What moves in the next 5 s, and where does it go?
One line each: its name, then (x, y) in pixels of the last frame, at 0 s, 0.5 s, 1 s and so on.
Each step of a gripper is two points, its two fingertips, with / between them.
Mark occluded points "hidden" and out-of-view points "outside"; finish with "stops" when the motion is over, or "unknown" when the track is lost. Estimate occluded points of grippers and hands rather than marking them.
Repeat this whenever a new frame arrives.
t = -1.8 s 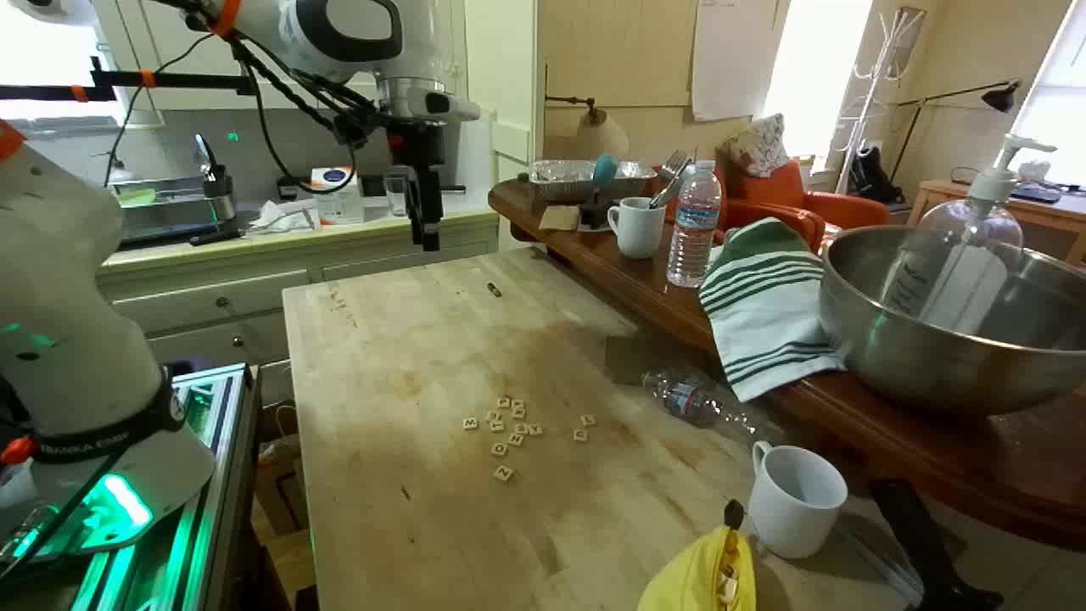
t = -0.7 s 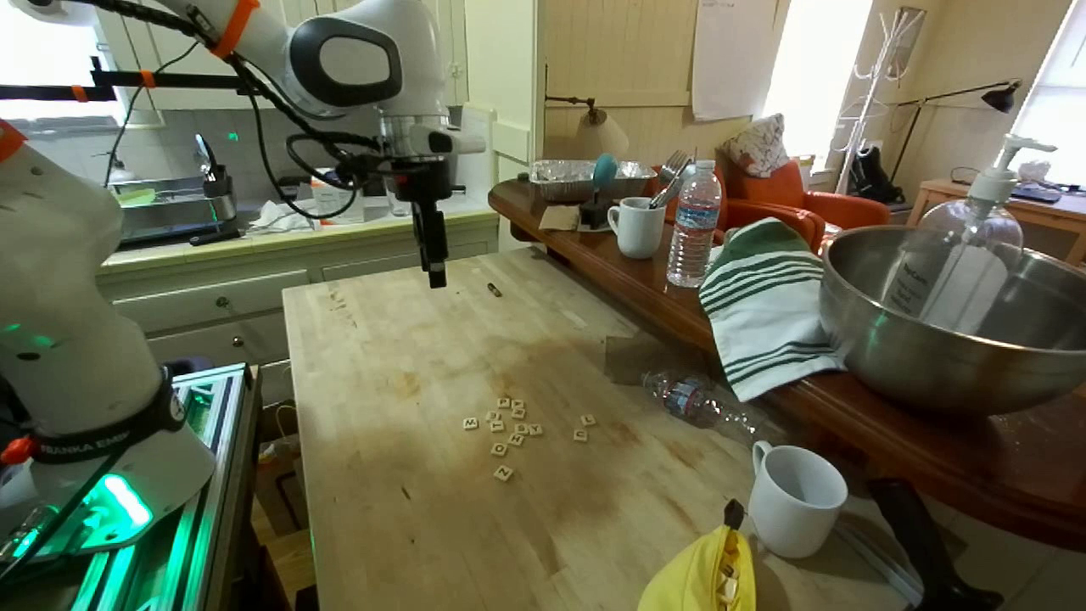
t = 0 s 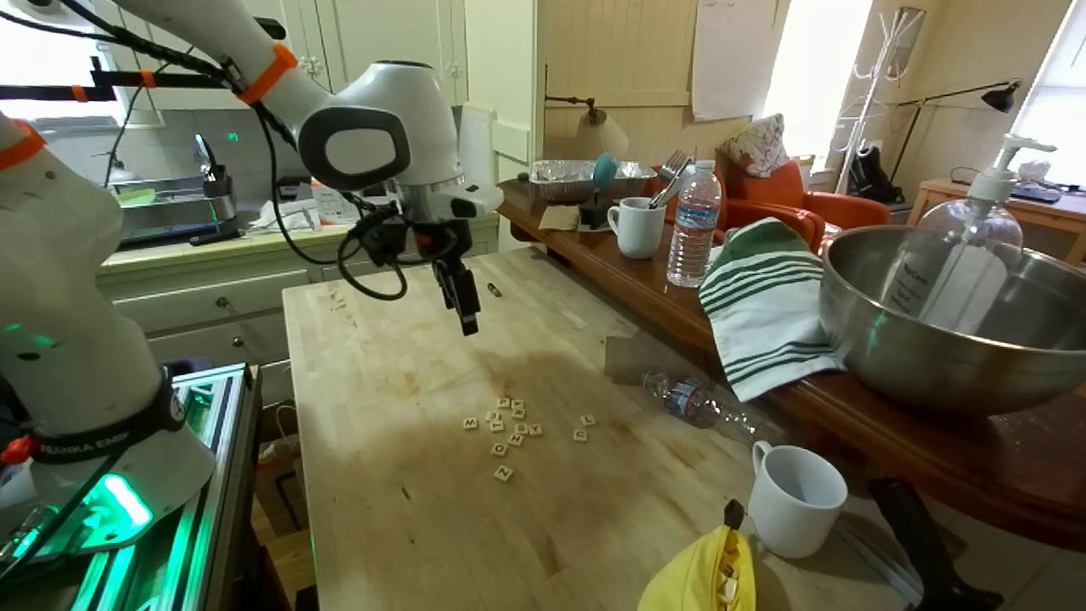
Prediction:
gripper: (471, 331)/(454, 307) (478, 353)/(457, 326) (483, 359)/(455, 336) (492, 390)/(456, 374) (480, 409)/(467, 405) (479, 413)/(478, 413) (479, 415)/(479, 415) (479, 416)/(479, 415) (476, 418)/(476, 418) (476, 417)/(476, 417) (474, 402)/(473, 402)

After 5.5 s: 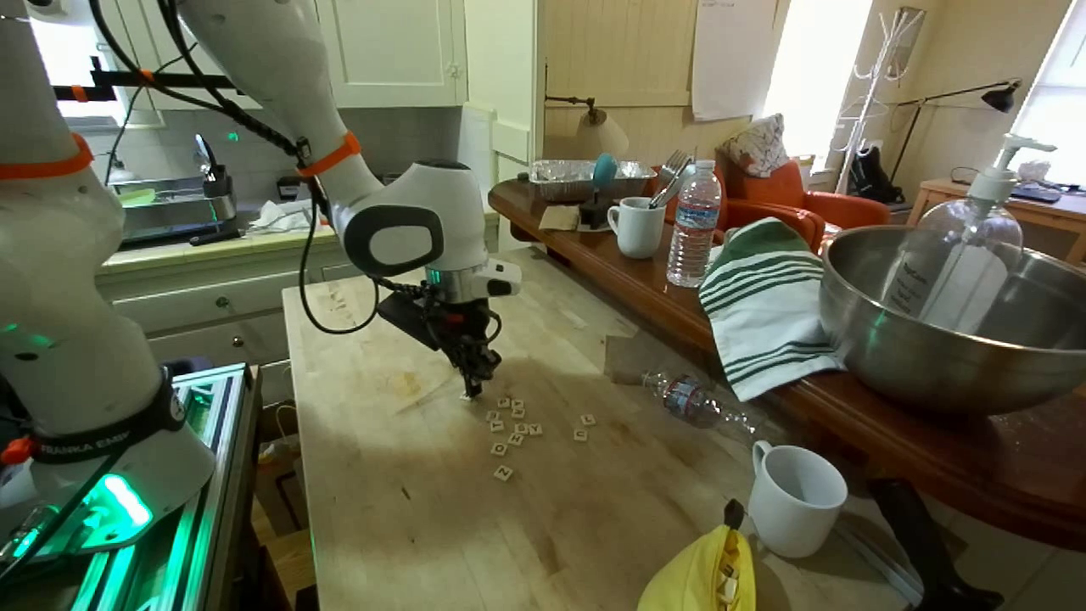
cream letter tile: (499, 448) (499, 448) (499, 448) (499, 448) (499, 448) (499, 448) (499, 448) (499, 448) (498, 446) (488, 435) (476, 426)
gripper: (475, 393)/(475, 393) (477, 388)/(477, 388) (477, 386)/(477, 386) (481, 382)/(481, 382) (491, 377)/(491, 376) (500, 408)/(499, 408) (504, 435)/(504, 435) (503, 449)/(503, 449) (503, 446)/(503, 446) (493, 433)/(493, 432) (480, 425)/(479, 425)

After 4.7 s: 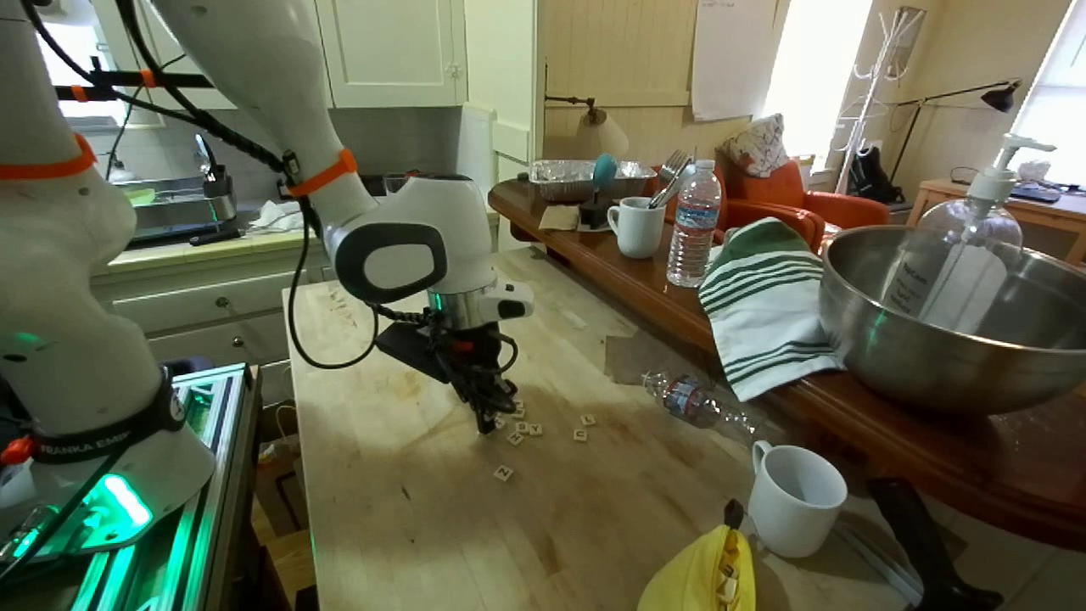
cream letter tile: (484, 431) (473, 424) (472, 416) (477, 404) (481, 397) (481, 394) stops
gripper: (488, 430)/(488, 430) (477, 423)/(477, 423) (476, 414)/(475, 414) (480, 403)/(479, 403) (485, 395)/(485, 394) (486, 393)/(486, 392) (485, 391)/(485, 391) stops

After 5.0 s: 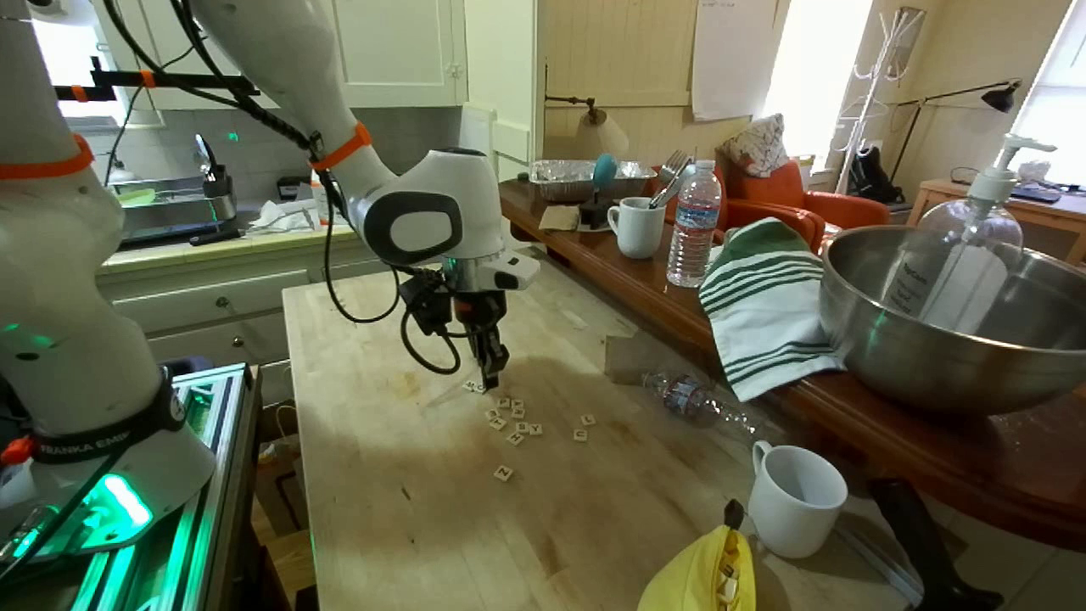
cream letter tile: (497, 424) (497, 424) (497, 424) (497, 424) (495, 425) (493, 426) (482, 427) (474, 424) (476, 417) (481, 410) (485, 406)
gripper: (491, 386)/(491, 385) (502, 408)/(502, 407) (509, 414)/(509, 414) (508, 419)/(507, 419) (507, 422)/(506, 421) (501, 422)/(501, 422) (487, 424)/(487, 424) (479, 422)/(479, 421) (478, 414)/(478, 413) (485, 408)/(485, 408) (492, 401)/(493, 401)

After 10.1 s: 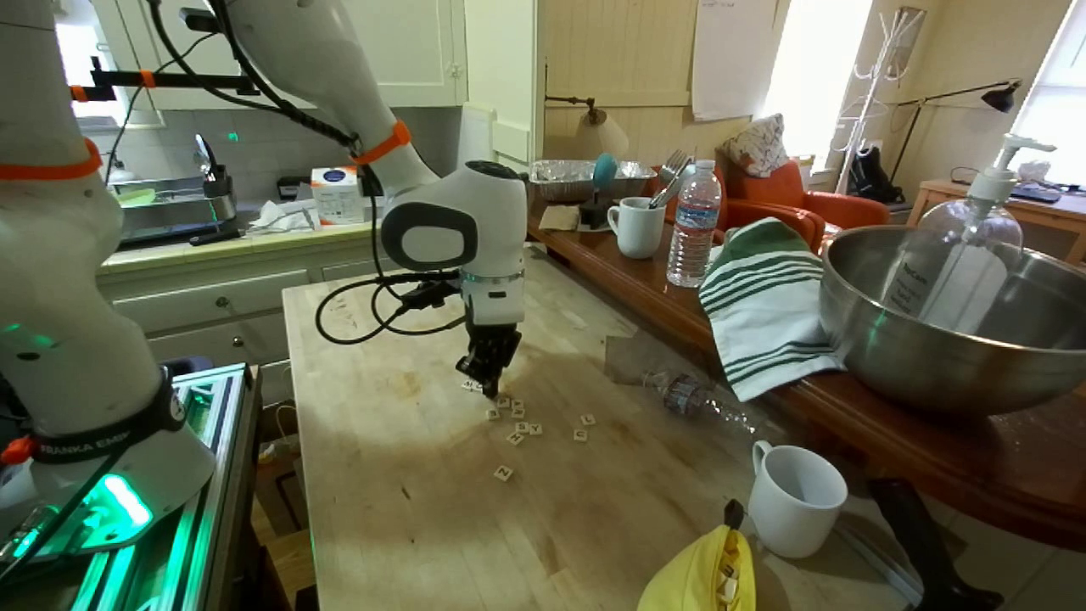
cream letter tile: (492, 414) (492, 414) (492, 414) (492, 414) (492, 414) (499, 414) (505, 414) (515, 421) stops
gripper: (490, 395)/(490, 394) (490, 393)/(491, 392) (495, 386)/(495, 385) (494, 397)/(494, 397) (493, 405)/(494, 405) (501, 409)/(501, 409) (504, 409)/(504, 408) (516, 414)/(517, 413) (523, 420)/(523, 419) (518, 400)/(518, 399) (506, 398)/(506, 397)

